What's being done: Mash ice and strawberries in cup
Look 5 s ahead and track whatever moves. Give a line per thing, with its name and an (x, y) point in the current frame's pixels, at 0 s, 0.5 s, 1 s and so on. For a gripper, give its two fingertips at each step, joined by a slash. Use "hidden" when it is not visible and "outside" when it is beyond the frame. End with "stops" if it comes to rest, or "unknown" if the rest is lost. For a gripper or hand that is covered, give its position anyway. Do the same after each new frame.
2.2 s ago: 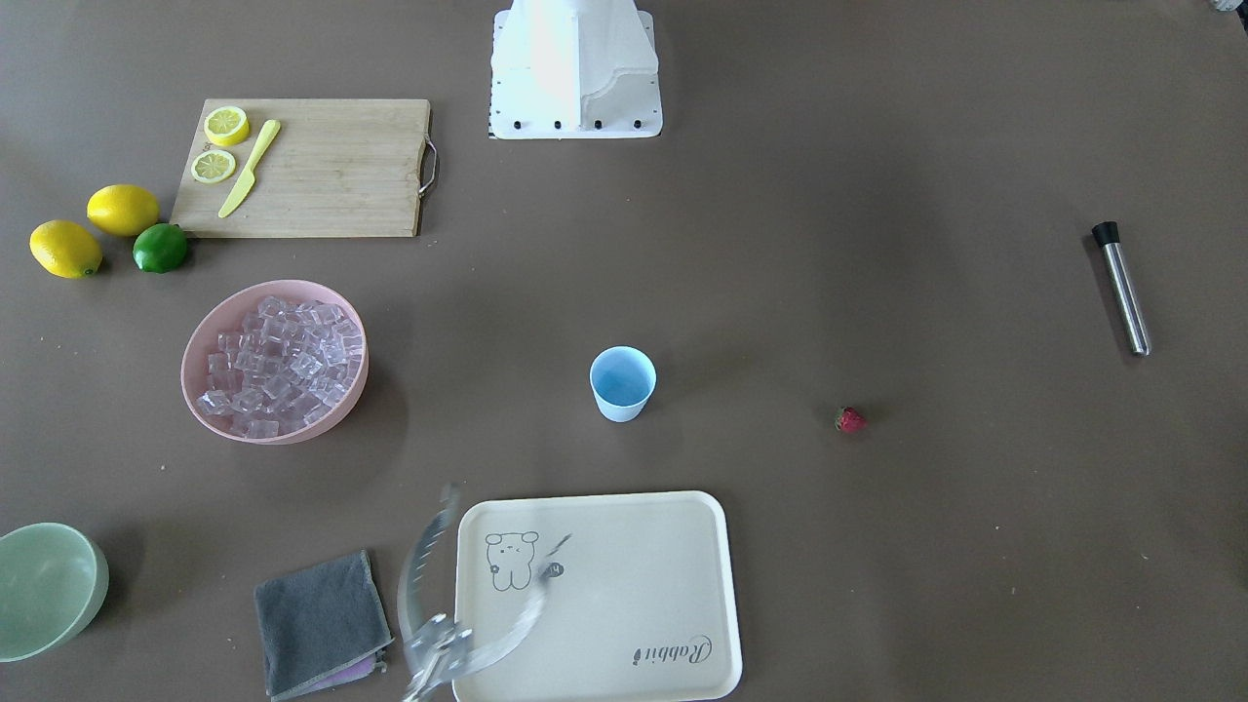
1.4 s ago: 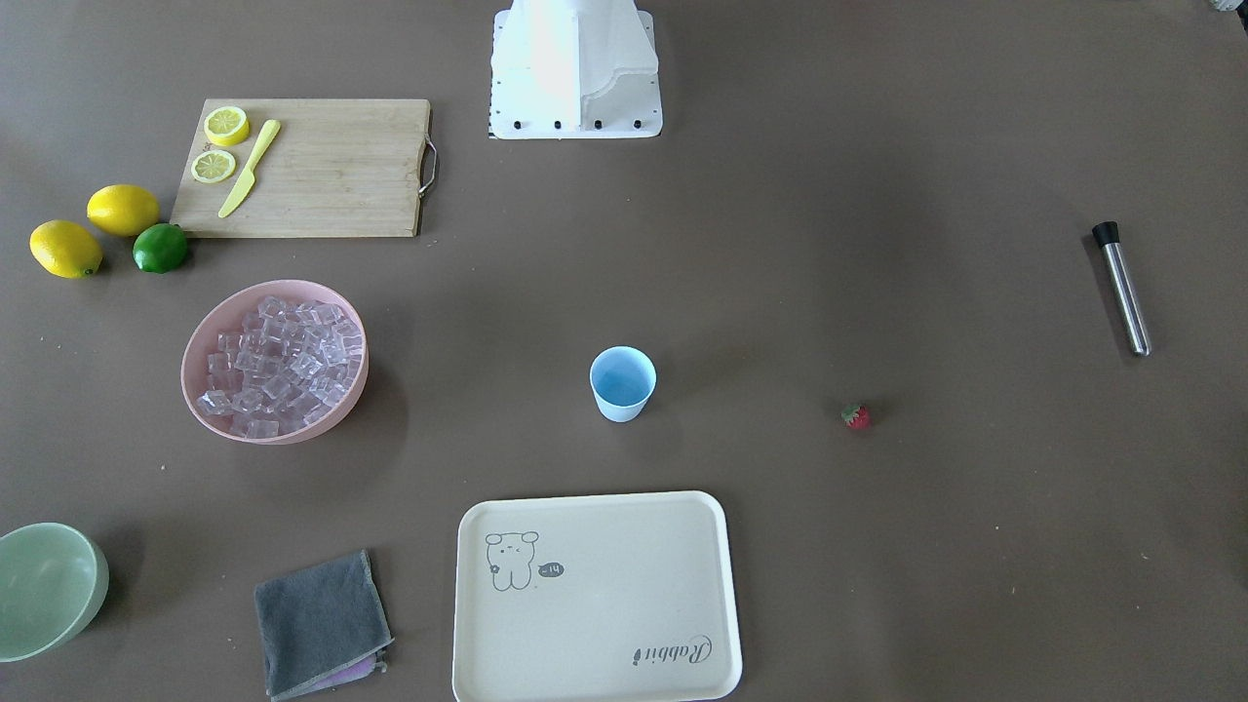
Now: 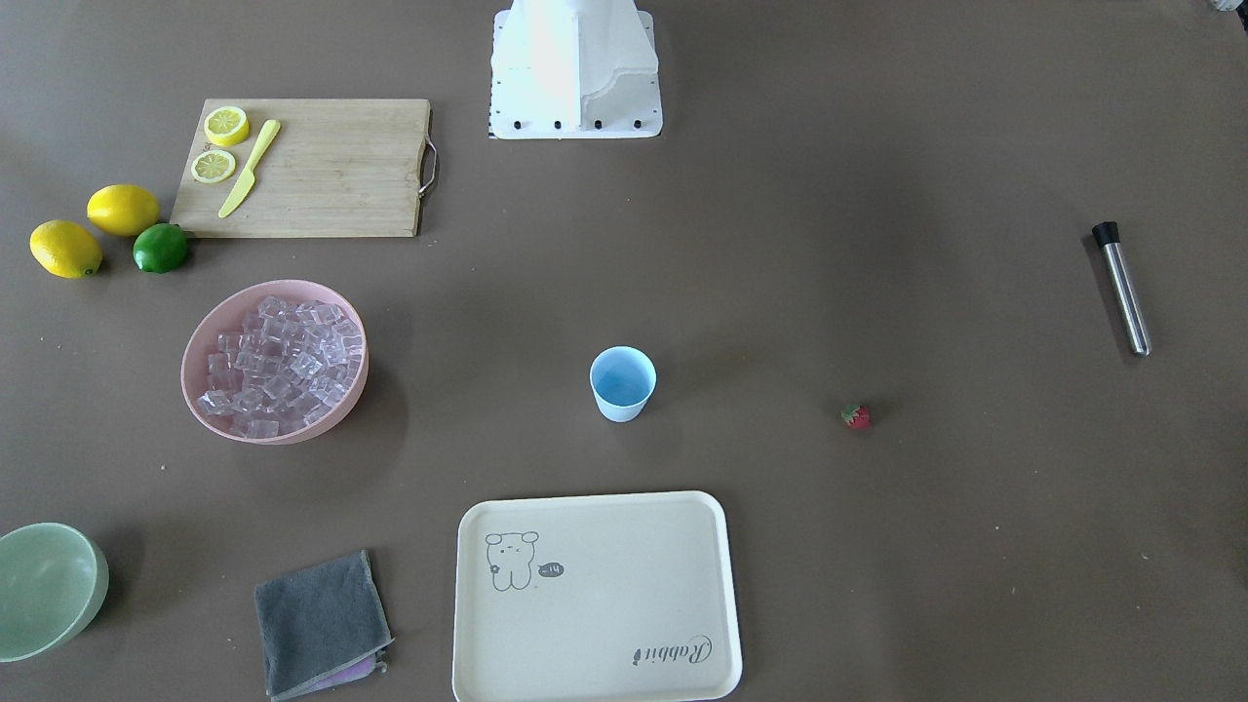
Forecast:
robot's right gripper: outside outside (81, 322)/outside (271, 338)/(186, 358) (294, 363)/(220, 379) (308, 383)/(246, 398) (309, 383)/(247, 399) (307, 371)/(247, 386) (303, 373)/(247, 385) (295, 377)/(264, 384) (292, 380)/(271, 385)

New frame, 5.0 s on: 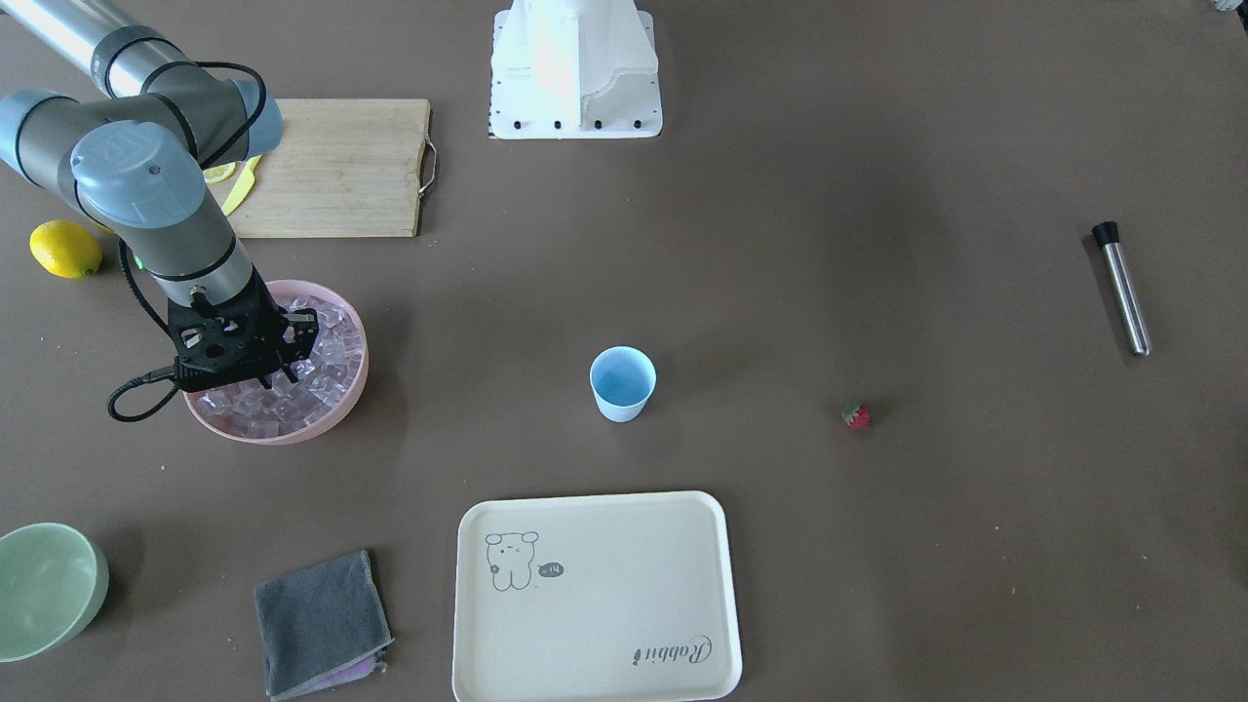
clear ice cube: (281, 384) (281, 384) (281, 384) (281, 384) (281, 384) (283, 384) (284, 384) (378, 379) (499, 373) (613, 368) (617, 383)
robot's right gripper: (292, 380)/(271, 385) (286, 384)/(274, 386) (283, 388)/(262, 392) (310, 379)/(255, 389) (312, 376)/(259, 384) (301, 379)/(270, 384) (299, 380)/(276, 384) (322, 367)/(297, 372) (479, 360)/(455, 366) (623, 364)/(601, 370) (637, 368)/(615, 375)

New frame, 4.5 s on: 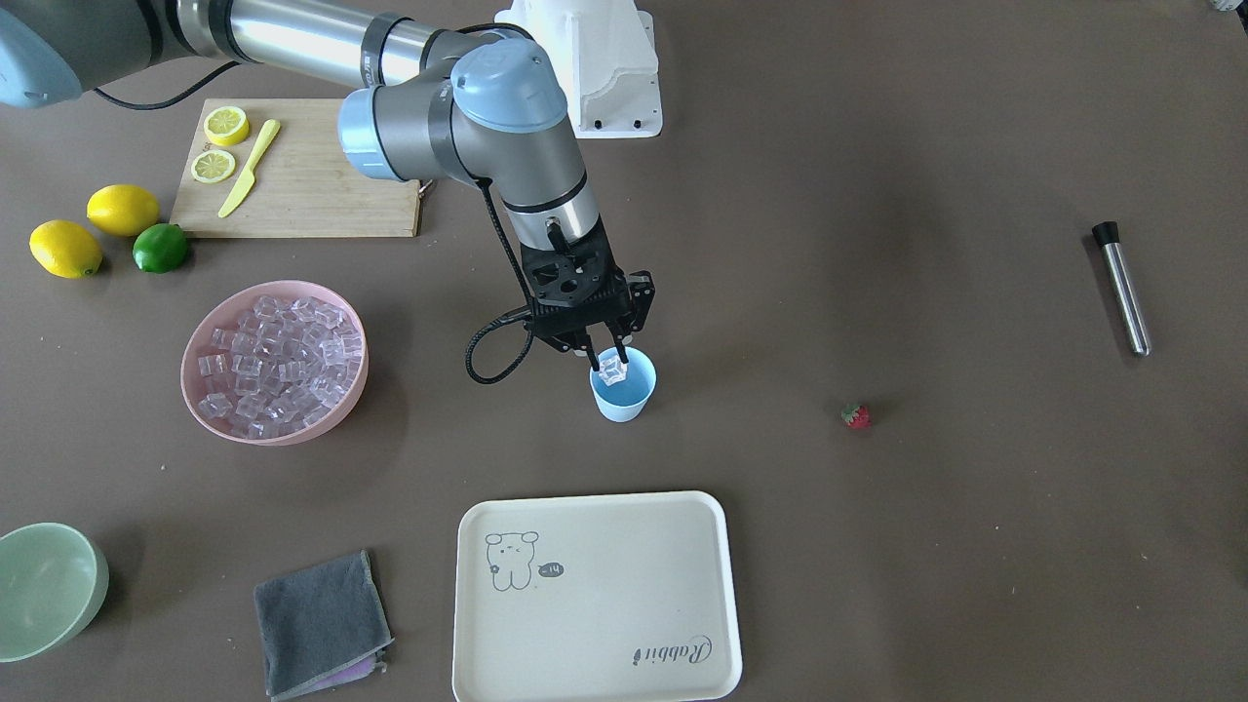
clear ice cube: (612, 367) (617, 382) (620, 392) stops
clear ice cube: (263, 367) (263, 367) (263, 367) (263, 367) (263, 367) (263, 367) (263, 367) (263, 367) (263, 367) (266, 367) (348, 351)
robot's right gripper: (621, 363)/(598, 370) (637, 368)/(615, 375) (634, 354)/(572, 373) (472, 347)/(395, 367) (300, 355)/(216, 373) (275, 357)/(195, 368) (280, 354)/(218, 362) (275, 357)/(224, 364) (268, 360)/(240, 364) (274, 363)/(249, 367) (376, 344)/(350, 349)

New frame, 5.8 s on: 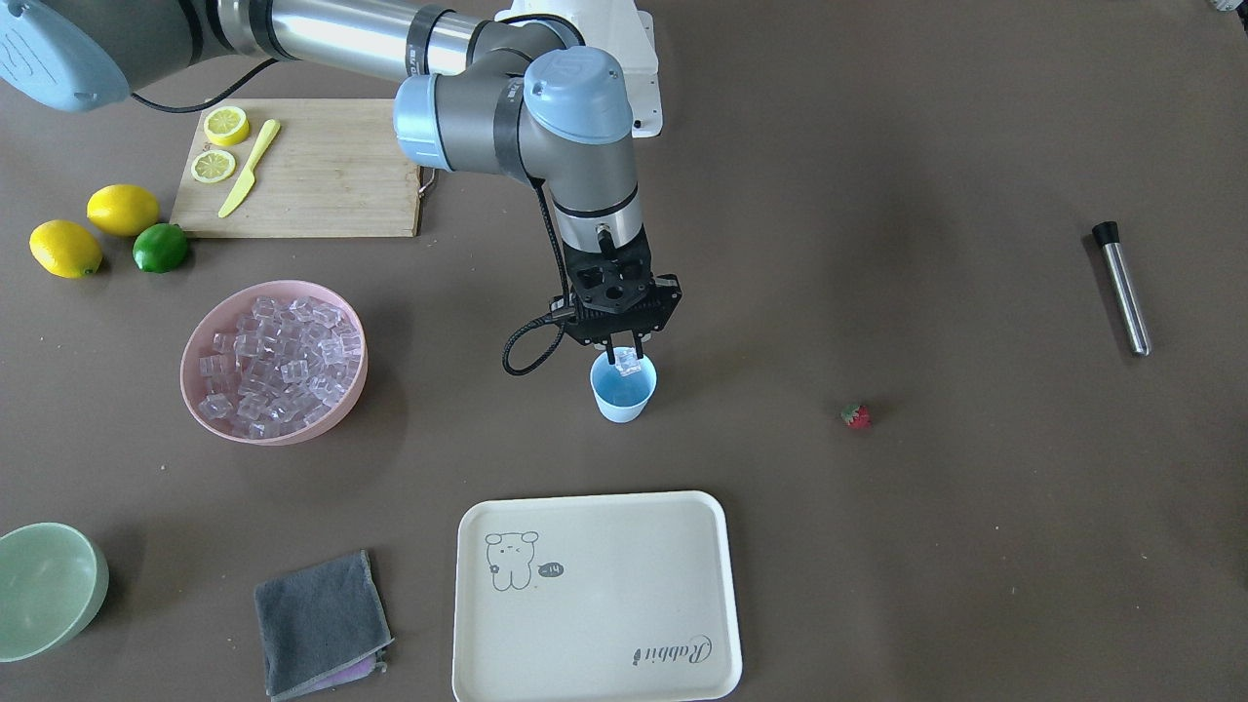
clear ice cube: (626, 361) (625, 371) (623, 381) stops
robot's right gripper: (638, 359)/(615, 363) (637, 358)/(604, 365) (535, 337)/(455, 351) (354, 361)/(265, 365) (302, 375)/(213, 374) (298, 386)/(224, 385) (289, 396)/(233, 395) (283, 400)/(227, 399) (274, 405)/(230, 404) (265, 408)/(236, 407) (265, 400)/(242, 399)

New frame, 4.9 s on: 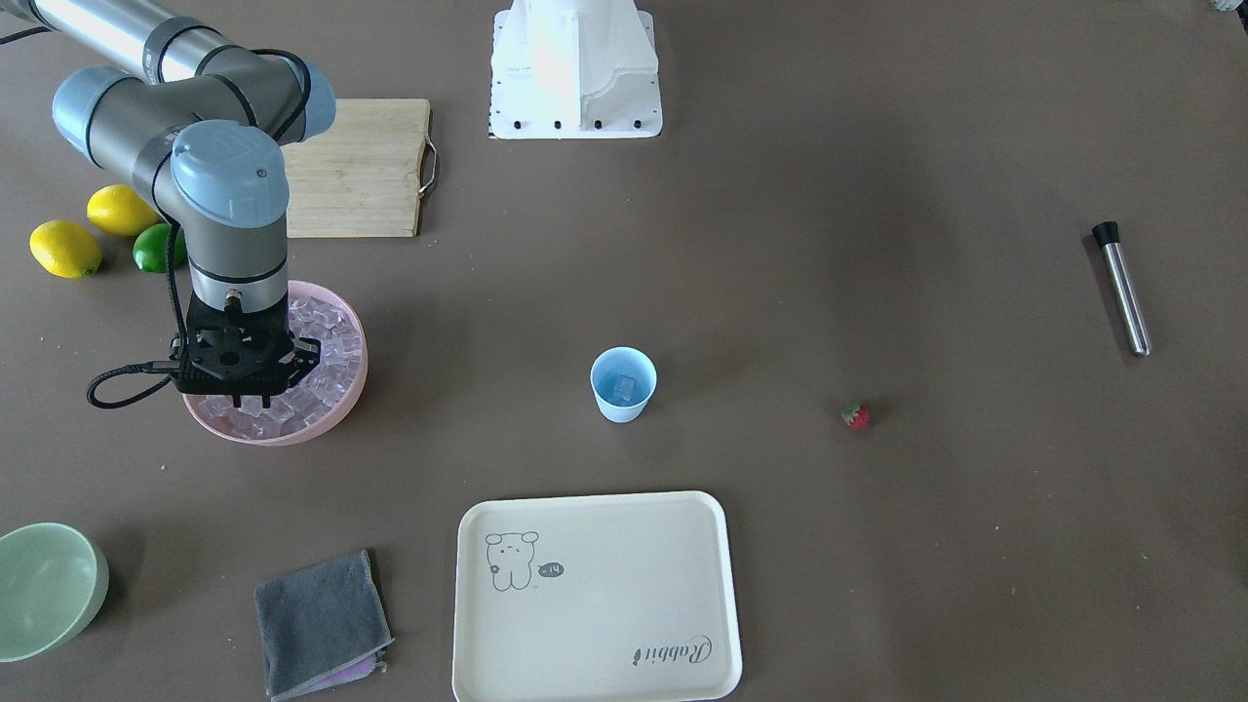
clear ice cube: (252, 406) (304, 375) (416, 369) (533, 366) (627, 368) (630, 388) stops
robot's left gripper: outside outside outside outside outside outside outside outside (1155, 403)/(1066, 395) (940, 389)/(858, 379) (942, 385)/(863, 376)
robot's right gripper: (264, 404)/(240, 403) (308, 381)/(285, 382) (523, 374)/(501, 377) (624, 377)/(604, 381) (641, 361)/(619, 366) (640, 360)/(565, 376) (485, 361)/(399, 380) (240, 369)/(137, 400) outside outside outside

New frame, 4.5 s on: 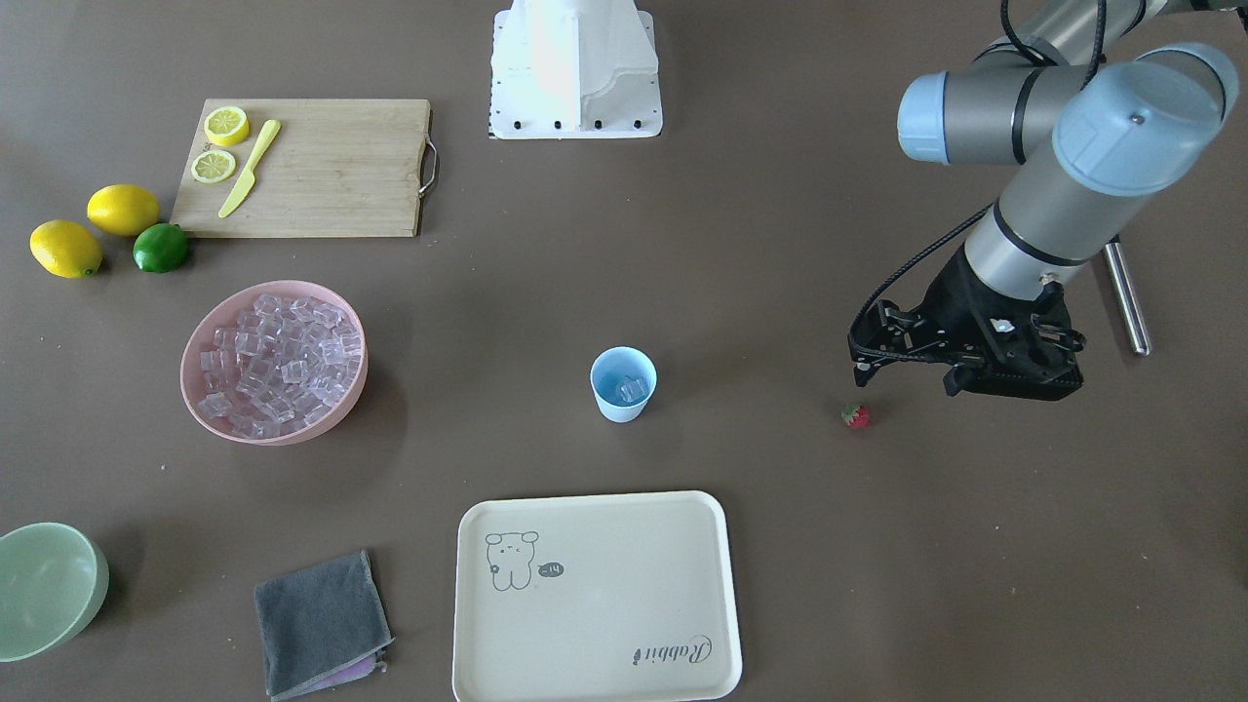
red strawberry: (856, 417) (856, 417) (856, 417) (856, 417) (856, 417) (856, 417) (842, 419) (819, 421) (795, 424) (711, 395) (618, 357)
robot's left gripper: (945, 390)/(862, 380) (939, 385)/(860, 376) (971, 378)/(896, 371) (927, 408)/(854, 399) (909, 432)/(841, 422) (886, 425)/(826, 414) (864, 423)/(840, 419) (868, 431)/(844, 427) (841, 450)/(814, 447) (702, 382)/(676, 381) (626, 360)/(599, 360)

